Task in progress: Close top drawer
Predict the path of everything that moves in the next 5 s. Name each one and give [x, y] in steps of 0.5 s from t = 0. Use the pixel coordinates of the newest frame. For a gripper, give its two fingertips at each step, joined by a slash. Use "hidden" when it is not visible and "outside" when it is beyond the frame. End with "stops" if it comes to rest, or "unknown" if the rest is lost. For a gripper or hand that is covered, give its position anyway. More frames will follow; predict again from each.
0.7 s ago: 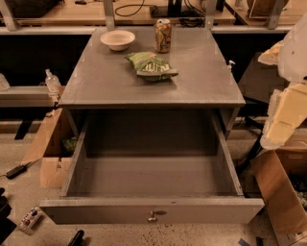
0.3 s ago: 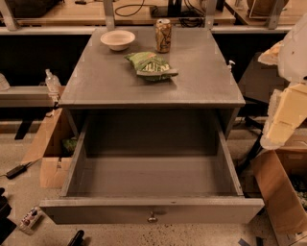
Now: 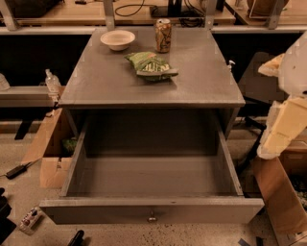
gray drawer with metal knob: [152, 166] [152, 166] [152, 166] [152, 166] [152, 166] [152, 166] [153, 163] [153, 158] [152, 153] [152, 145] [152, 140]
white gripper with yellow fingers: [259, 71]/[263, 155] [251, 125]/[246, 175] [241, 180]/[236, 201] [233, 223]/[232, 227] [231, 231]/[230, 235] [213, 236]/[212, 240] [201, 228]/[201, 233] [195, 215]/[195, 219] [193, 204]/[193, 209] [190, 192]/[190, 196] [190, 184]/[190, 188]

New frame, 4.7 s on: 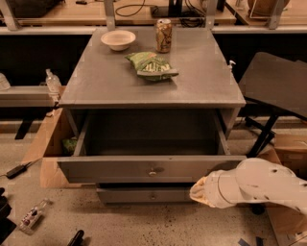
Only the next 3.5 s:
gray drawer with metal knob: [152, 142] [152, 139] [152, 136] [152, 133] [152, 130] [152, 127] [152, 125] [152, 124]
white gripper with yellow fingers: [190, 192]/[190, 196] [189, 179]/[189, 184] [188, 167]/[188, 171] [187, 157]/[187, 161] [187, 153]/[186, 156] [186, 148]/[185, 152] [186, 143]/[186, 147] [187, 140]/[187, 143]

